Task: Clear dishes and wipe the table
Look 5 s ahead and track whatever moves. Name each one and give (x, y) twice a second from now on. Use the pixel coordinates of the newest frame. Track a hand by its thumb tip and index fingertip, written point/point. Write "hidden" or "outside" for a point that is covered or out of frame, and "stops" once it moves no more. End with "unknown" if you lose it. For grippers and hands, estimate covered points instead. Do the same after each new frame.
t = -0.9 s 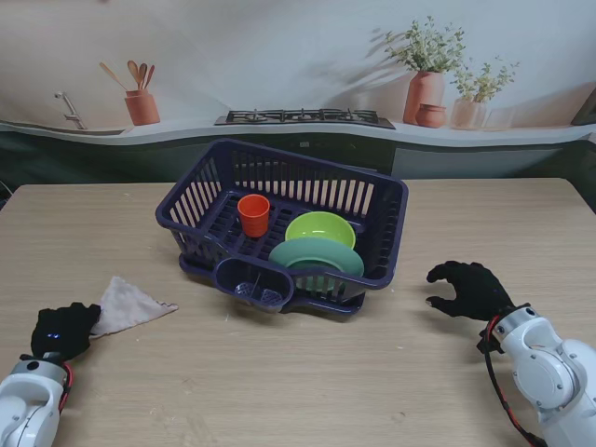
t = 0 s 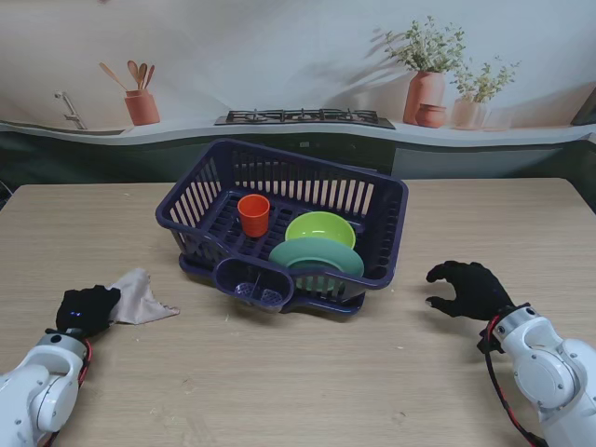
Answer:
light grey cloth: (133, 300) (143, 287) (138, 295) (127, 307) (127, 304) (135, 289) (143, 274) (144, 270) (144, 272) (142, 276) (140, 278)
left black-gloved robot hand: (112, 305)/(117, 294) (128, 269)/(133, 258) (117, 286)/(123, 275) (100, 315)/(106, 304) (100, 310)/(106, 299) (111, 282)/(117, 271) (123, 253)/(128, 242) (125, 246)/(130, 229) (128, 249)/(130, 226) (128, 257)/(125, 234) (127, 269)/(122, 253)

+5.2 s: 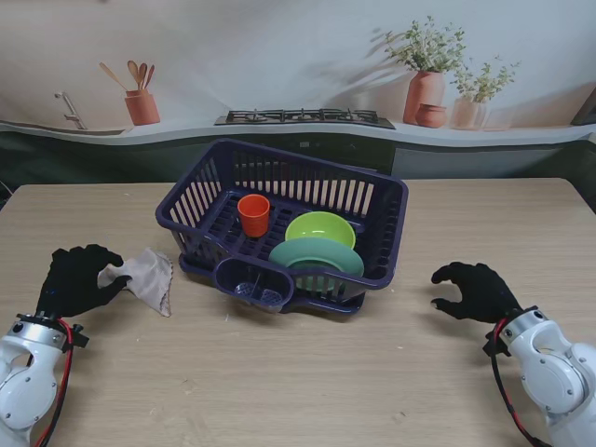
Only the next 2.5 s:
left black-gloved robot hand: (128, 277)/(122, 264) (146, 291)/(140, 278) (162, 305)/(159, 292) (167, 316)/(168, 299) stops
right black-gloved robot hand: (432, 303)/(433, 281) (425, 315)/(425, 291) (416, 328)/(416, 300) (408, 339)/(410, 304) (405, 344)/(407, 306) (404, 346)/(407, 308)

